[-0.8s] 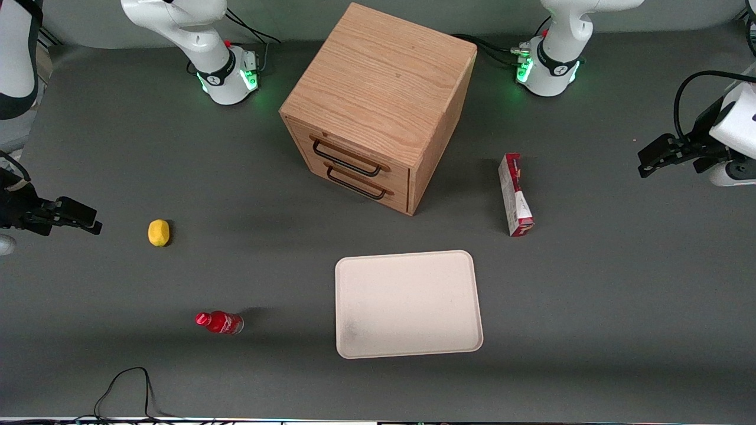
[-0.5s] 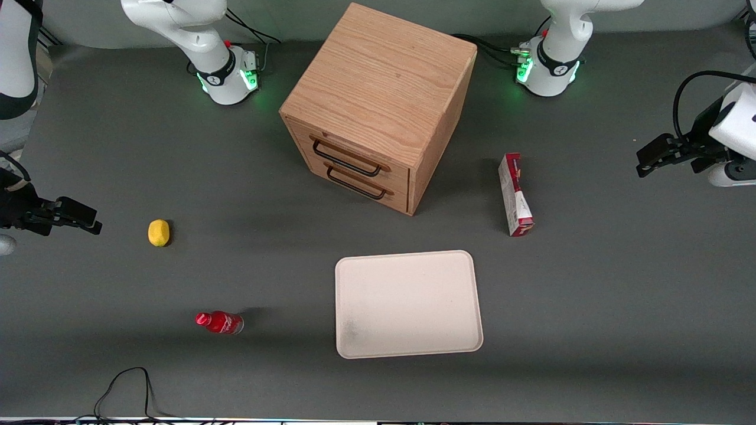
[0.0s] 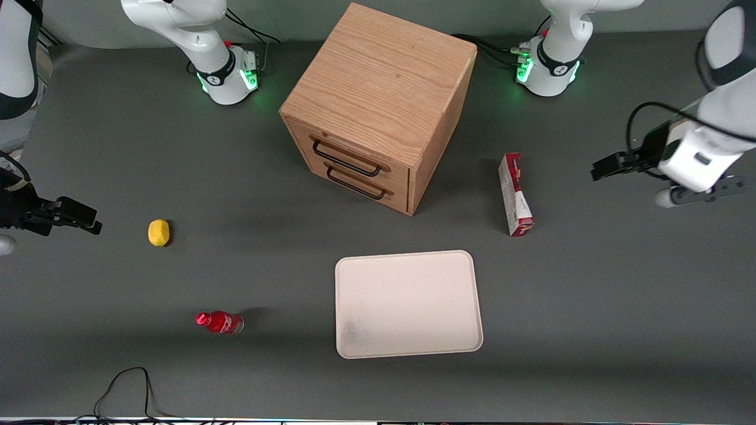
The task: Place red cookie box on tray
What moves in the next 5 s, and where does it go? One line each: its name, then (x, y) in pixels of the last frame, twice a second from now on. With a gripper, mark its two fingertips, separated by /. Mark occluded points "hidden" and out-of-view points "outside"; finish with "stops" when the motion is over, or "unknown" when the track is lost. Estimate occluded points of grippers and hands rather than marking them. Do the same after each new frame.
red cookie box: (515, 195) (515, 195) (515, 195) (515, 195) (515, 196) (529, 202) (537, 229) (530, 262) (487, 290) (468, 295) (466, 296)
gripper: (596, 176)/(637, 168) (523, 187)/(558, 176) (503, 189)/(534, 180) (497, 191)/(523, 186) (509, 190)/(511, 190) (523, 196)/(524, 195) (556, 207)/(557, 207) (526, 255)/(528, 255) (478, 288)/(479, 288) (463, 288)/(464, 288) (462, 293)/(465, 293)

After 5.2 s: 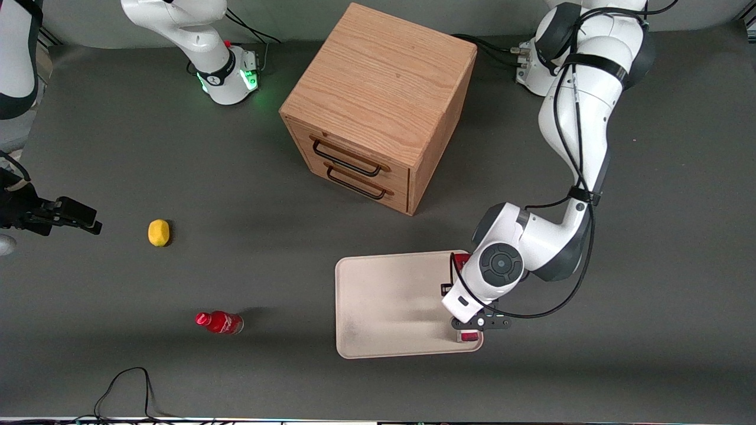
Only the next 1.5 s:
gripper: (458, 295)/(472, 295) (465, 300)/(503, 297) (574, 249)/(618, 244) (632, 160)/(684, 155)

